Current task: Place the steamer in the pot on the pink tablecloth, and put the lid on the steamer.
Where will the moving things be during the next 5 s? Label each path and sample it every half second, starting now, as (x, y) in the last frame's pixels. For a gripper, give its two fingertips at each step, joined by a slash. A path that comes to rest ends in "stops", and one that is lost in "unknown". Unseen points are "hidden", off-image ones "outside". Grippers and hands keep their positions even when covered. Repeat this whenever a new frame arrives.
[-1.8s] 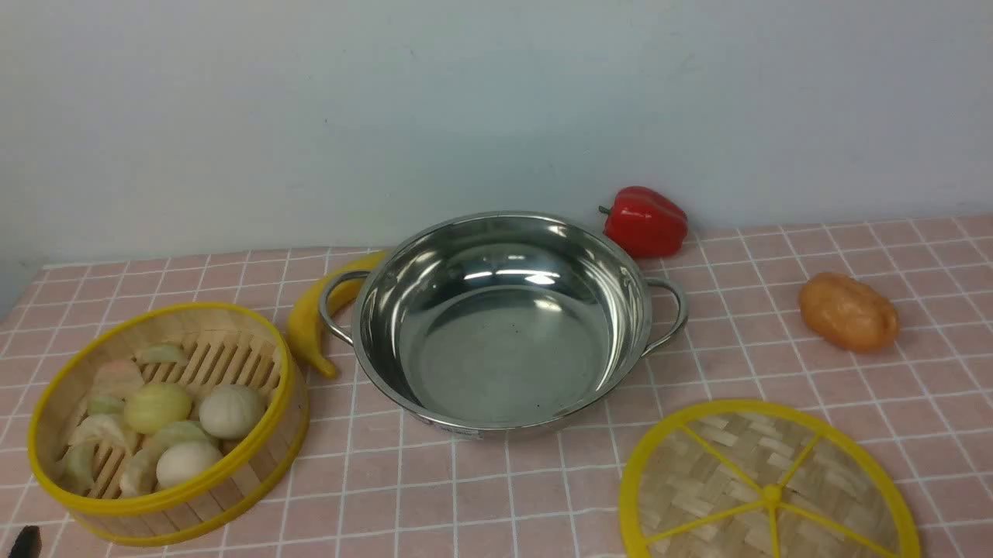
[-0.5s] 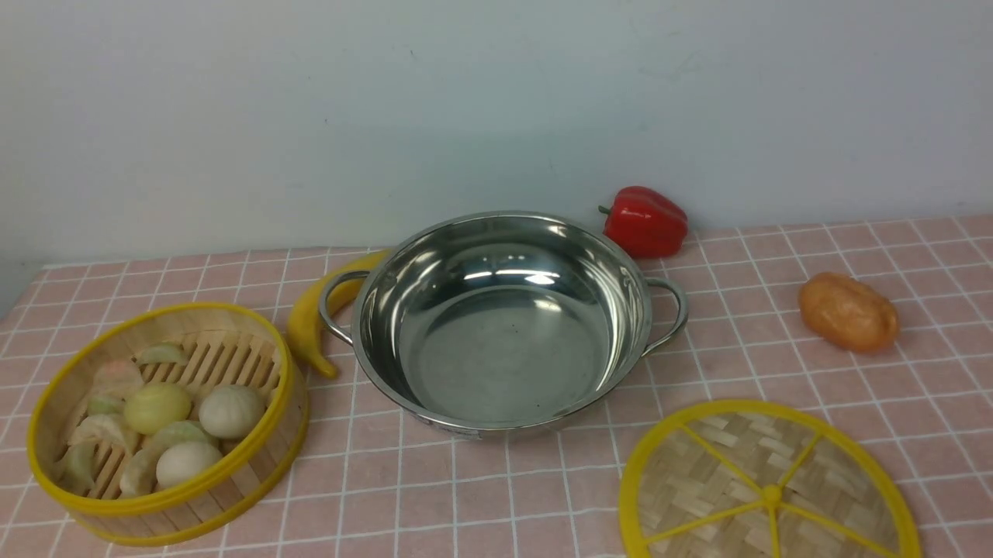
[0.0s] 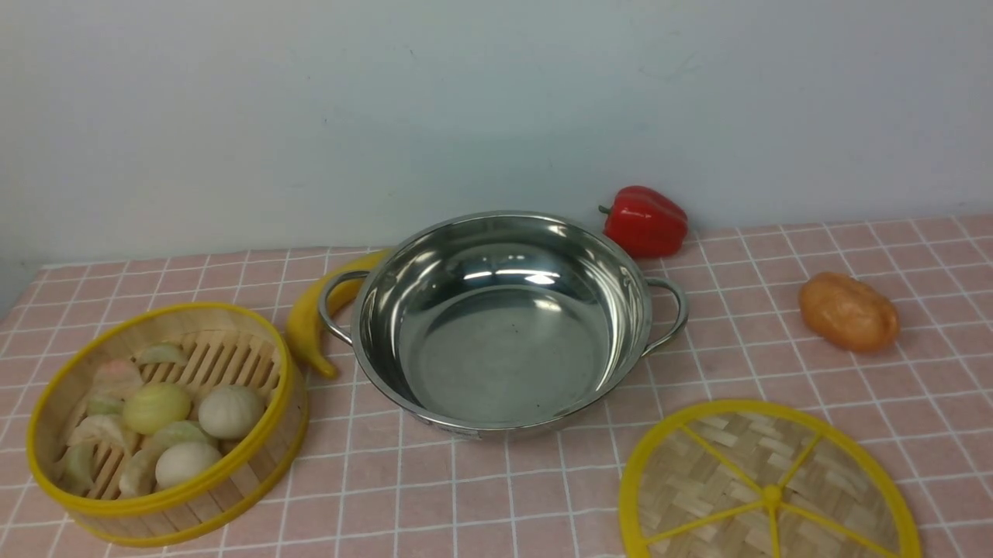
yellow-rimmed bamboo steamer with dumplings: (169, 423) (169, 423) (169, 423) (169, 423) (169, 423) (166, 421) (148, 410) (68, 313) (402, 262) (479, 294) (497, 307)
robot's left gripper: outside outside outside outside/(10, 412) outside/(30, 410) (27, 430)/(60, 423) (51, 427)/(57, 426) outside (279, 229)/(284, 229) (391, 254)/(396, 255) (403, 280)/(408, 281)

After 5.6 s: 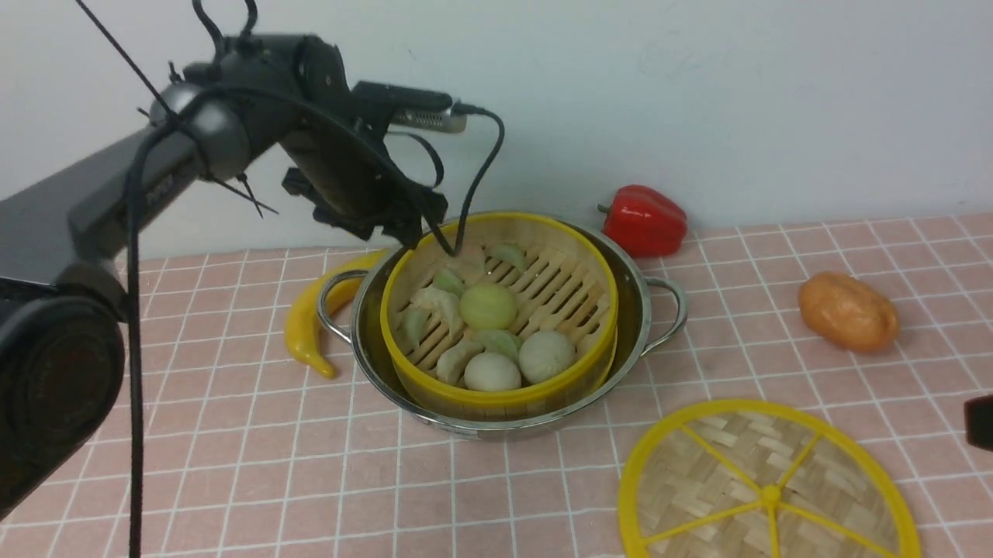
yellow-rimmed woven bamboo lid: (771, 510) (771, 510) (771, 510) (771, 510) (771, 510) (784, 505) (774, 445) (633, 284) (493, 281) (503, 293) (505, 300)
robot's left gripper: (371, 227)/(412, 236) outside outside outside outside outside outside outside stops
robot's right gripper: (991, 420)/outside (760, 361)/(778, 360) (753, 481)/(784, 471) (783, 483)/(815, 473) (756, 456)/(788, 446) (763, 498)/(782, 491) (771, 416)/(791, 408) (635, 239)/(654, 234) (497, 243)/(513, 238) (506, 258)/(522, 252) (495, 273)/(510, 266)

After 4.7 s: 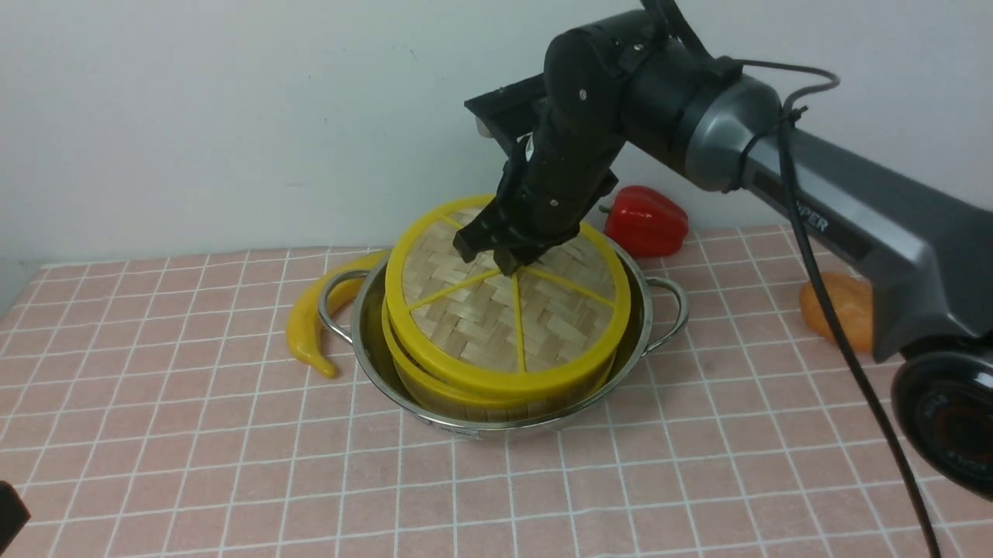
robot's right gripper: (505, 265)/(520, 258) (494, 272)/(509, 265) (489, 266)/(503, 258) (485, 276)/(499, 269) (469, 271)/(506, 253) outside (883, 230)/(884, 230) (911, 329)/(912, 329) (991, 295)/outside outside outside

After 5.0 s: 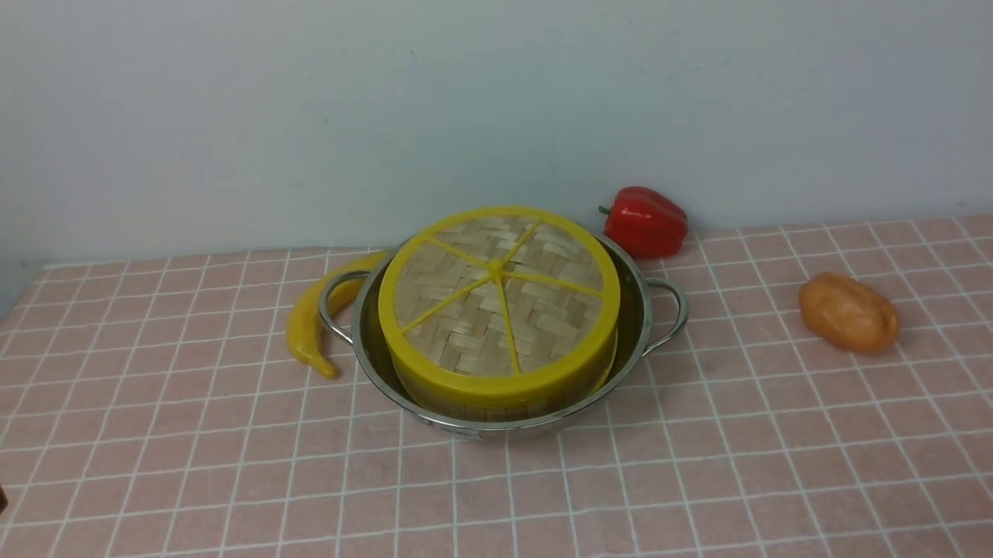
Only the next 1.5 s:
robot's left gripper: outside outside (40, 543)/(88, 551) (41, 545)/(90, 552)

